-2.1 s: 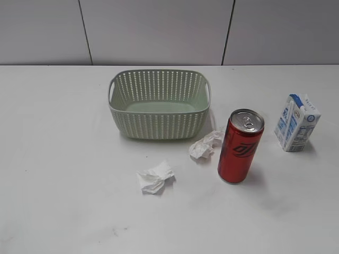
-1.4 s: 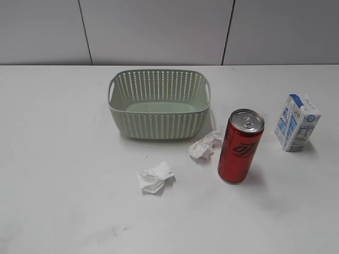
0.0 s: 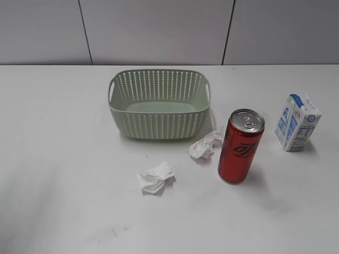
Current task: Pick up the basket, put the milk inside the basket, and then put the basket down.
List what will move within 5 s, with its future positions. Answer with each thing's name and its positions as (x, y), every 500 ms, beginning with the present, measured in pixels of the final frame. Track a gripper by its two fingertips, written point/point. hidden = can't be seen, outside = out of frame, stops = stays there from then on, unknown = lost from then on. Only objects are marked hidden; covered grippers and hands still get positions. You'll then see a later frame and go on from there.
green plastic basket: (159, 104) (159, 104) (159, 104) (159, 104) (158, 102) (156, 100) (158, 68) (143, 103) (138, 125) (135, 147) (131, 166)
robot's left gripper: outside (29, 50)/(55, 50) (93, 71)/(115, 72) (105, 93)/(125, 94) (108, 101)/(120, 101) (113, 99)/(113, 99) (101, 63)/(101, 63) (84, 98)/(84, 98) (73, 163)/(73, 163) (76, 161)/(76, 161) (76, 161)/(76, 161)
robot's right gripper: outside outside outside outside outside outside outside outside outside outside (312, 90)/outside

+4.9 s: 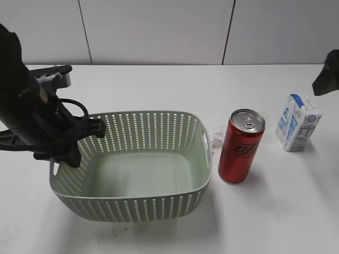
blue and white milk carton: (298, 123) (298, 123) (299, 116) (301, 99) (303, 82) (268, 77) (166, 110) (155, 144) (149, 157) (146, 159) (146, 161)
robot's left gripper: (76, 161)/(76, 161) (76, 161)/(76, 161) (77, 160)/(77, 160) (77, 159)/(77, 159) (77, 159)/(77, 159) (78, 156)/(78, 156) (78, 155)/(78, 155) (79, 154)/(79, 154) (77, 158)/(77, 158) (76, 159)/(76, 159) (76, 161)/(76, 161)
robot's right gripper: (320, 92)/outside (292, 114)/(324, 110) (288, 123)/(311, 120) (292, 129)/(308, 127) (319, 85)/(337, 83) (249, 79)/(267, 71) (150, 118)/(169, 107) (141, 150)/(157, 139) (133, 155)/(157, 139) (129, 110)/(165, 90) (229, 62)/(261, 54)

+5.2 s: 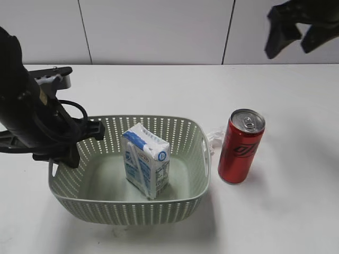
green plastic basket: (130, 169) (129, 170) (129, 171) (129, 171) (129, 171) (133, 148) (137, 125) (143, 119) (150, 112) (156, 106) (156, 105)
blue and white milk carton: (146, 161) (146, 162) (145, 163) (145, 163) (145, 164) (148, 141) (151, 117) (156, 110) (160, 103) (165, 96) (165, 96)
robot's left gripper: (75, 161)/(75, 161) (75, 163)/(75, 163) (75, 163)/(75, 163) (75, 163)/(75, 163) (75, 163)/(75, 163) (76, 164)/(76, 164) (80, 123)/(80, 123) (81, 76)/(81, 76) (110, 95)/(110, 95) (112, 100)/(118, 100) (94, 74)/(121, 71)
robot's right gripper: (270, 56)/(303, 51) outside outside outside outside outside stops

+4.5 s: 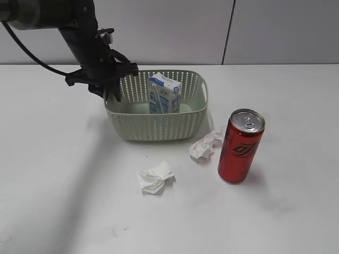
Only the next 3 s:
robot's left gripper: (112, 100)/(119, 99) (92, 72)/(120, 68) (0, 22)/(33, 18) outside outside outside outside

